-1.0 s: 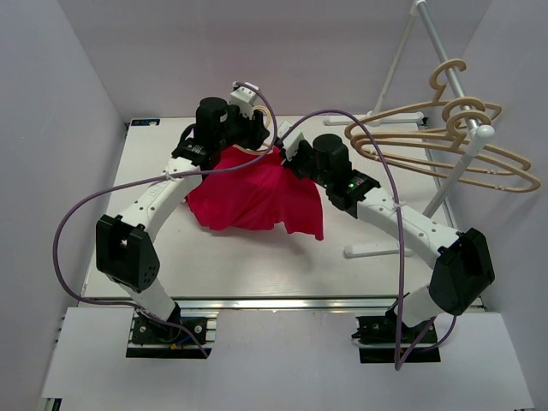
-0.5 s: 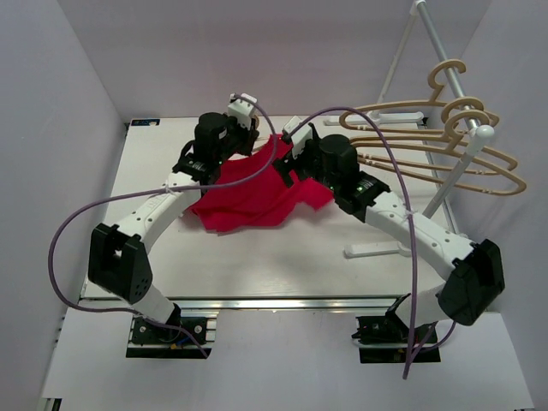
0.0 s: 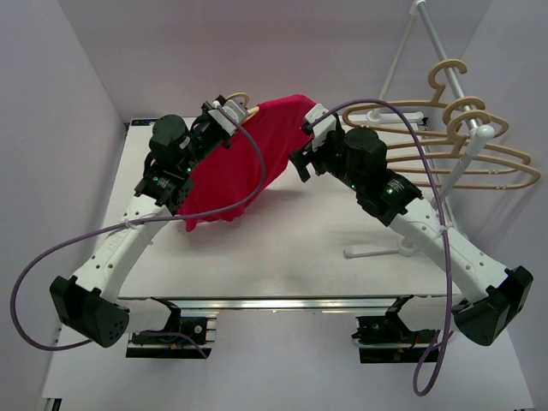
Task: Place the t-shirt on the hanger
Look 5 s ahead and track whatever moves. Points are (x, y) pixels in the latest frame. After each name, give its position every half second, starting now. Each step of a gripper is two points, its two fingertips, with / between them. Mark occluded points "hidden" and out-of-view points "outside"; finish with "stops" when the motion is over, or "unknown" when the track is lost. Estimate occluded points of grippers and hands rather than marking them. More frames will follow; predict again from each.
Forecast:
red t-shirt: (241, 163) (233, 171) (239, 178) (242, 185) (247, 187) (264, 175) (288, 119) (345, 87) (356, 96) (349, 111) (365, 111)
beige hanger: (247, 124) (239, 136) (245, 148) (252, 156) (256, 156) (276, 127) (324, 36) (349, 37) (370, 46) (368, 61) (404, 60)
robot's left gripper: (244, 104)/(246, 107) (235, 118)/(237, 122) (245, 130)/(246, 134) (254, 136)/(255, 140) (253, 129)/(258, 145) (232, 118)/(254, 150) (203, 117)/(235, 143) (203, 117)/(235, 142) (213, 121)/(243, 146) (225, 127)/(251, 151) (227, 128)/(252, 153)
robot's right gripper: (290, 155)/(314, 131) (304, 147)/(323, 120) (273, 147)/(278, 117) (261, 159)/(261, 153) (264, 160)/(264, 155) (283, 141)/(286, 139) (323, 65)/(328, 65) (338, 59)/(342, 61) (358, 66)/(362, 68) (354, 82)/(358, 83) (391, 74)/(395, 76)

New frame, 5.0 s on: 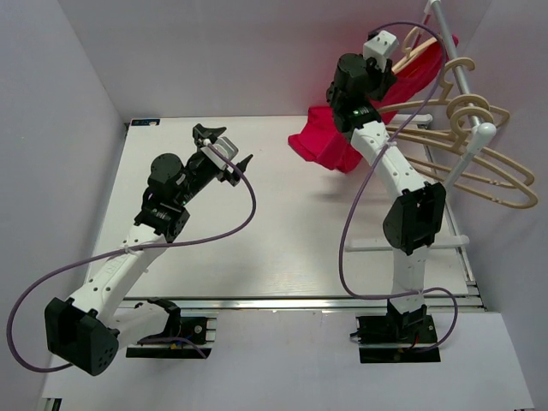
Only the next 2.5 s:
red t-shirt: (366, 111) (370, 116) (387, 107) (385, 118) (384, 122) (394, 118)
beige hanger: (408, 60) (412, 62) (431, 57) (432, 66) (432, 72) (432, 75)
robot's left gripper: (227, 128)/(252, 153) (233, 129)/(257, 155) (236, 131)/(259, 156) (237, 132)/(259, 157) (238, 132)/(260, 157) (232, 133)/(255, 157)
robot's right gripper: (392, 76)/(396, 78) (397, 80)/(400, 82) (417, 69)/(421, 72) (417, 79)/(421, 81) (394, 73)/(418, 88) (361, 75)/(390, 86)

